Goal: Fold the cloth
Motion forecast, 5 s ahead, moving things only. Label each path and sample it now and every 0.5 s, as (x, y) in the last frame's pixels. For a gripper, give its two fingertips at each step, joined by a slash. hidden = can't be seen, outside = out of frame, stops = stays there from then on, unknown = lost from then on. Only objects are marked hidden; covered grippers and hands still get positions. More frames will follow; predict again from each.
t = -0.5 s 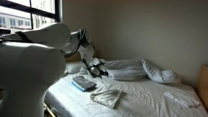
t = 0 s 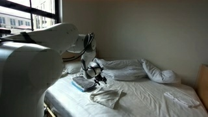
gripper: (100, 85)/(106, 84) (100, 85)/(106, 84) (100, 87)/(106, 87) (102, 89)/(107, 88) (104, 89)/(105, 88) (103, 87)/(104, 87) (102, 86)/(102, 86) (100, 85)/(100, 85) (99, 85)/(101, 85) (99, 84)/(104, 83) (102, 78)/(107, 78)

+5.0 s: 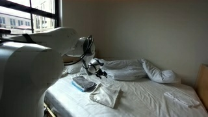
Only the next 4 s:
gripper: (102, 78)/(107, 78) (107, 79)/(112, 79) (110, 83)/(116, 84) (109, 86)/(114, 87) (104, 87)/(110, 89) (100, 87)/(106, 88) (97, 86)/(105, 87) (99, 87)/(107, 87) (101, 87)/(109, 87)

